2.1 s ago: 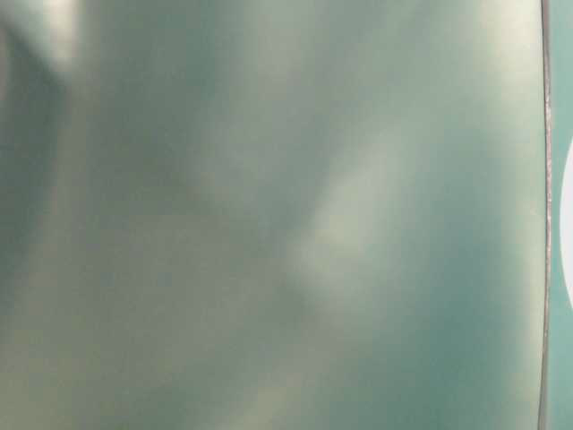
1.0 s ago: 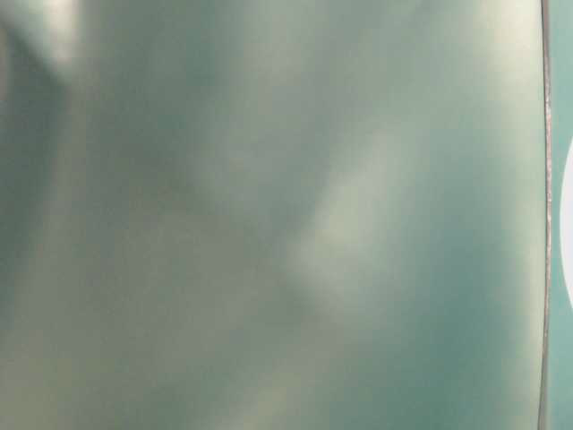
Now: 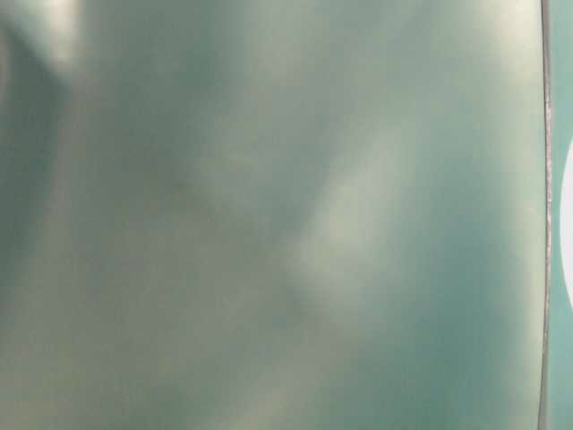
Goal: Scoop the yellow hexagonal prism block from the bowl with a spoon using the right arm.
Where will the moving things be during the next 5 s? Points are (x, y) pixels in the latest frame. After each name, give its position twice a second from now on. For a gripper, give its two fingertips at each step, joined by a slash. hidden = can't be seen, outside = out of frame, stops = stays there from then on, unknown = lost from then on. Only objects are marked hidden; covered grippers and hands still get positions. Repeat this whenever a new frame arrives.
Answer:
red plastic spoon: hidden hidden hidden hidden hidden hidden hidden (526, 75) (534, 116) (547, 128) (550, 130)
robot's right gripper: outside outside outside outside outside outside outside (445, 30)/(455, 37) (468, 97)/(473, 94) (498, 121)/(499, 115) (520, 120)/(519, 114)

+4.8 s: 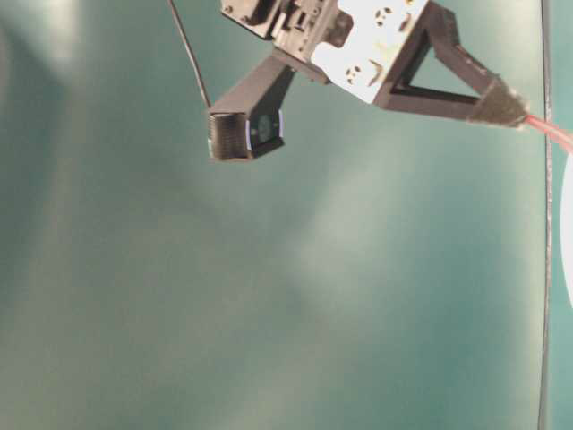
red plastic spoon: (550, 130) hidden hidden hidden (564, 120) (568, 171) (568, 207) (545, 220) (421, 223) (351, 181) (337, 171)
yellow hexagonal prism block: hidden hidden hidden hidden hidden hidden hidden (569, 320) (434, 303) (358, 254) (344, 244)
robot's right gripper: (501, 121)/(502, 116) (548, 94)/(544, 89) (558, 90)/(554, 84) outside outside/(571, 148) (548, 196)/(545, 180) (530, 209)/(529, 192) (509, 211)/(511, 195) (365, 213)/(382, 200) (286, 142)/(315, 135) (279, 134)/(309, 128)

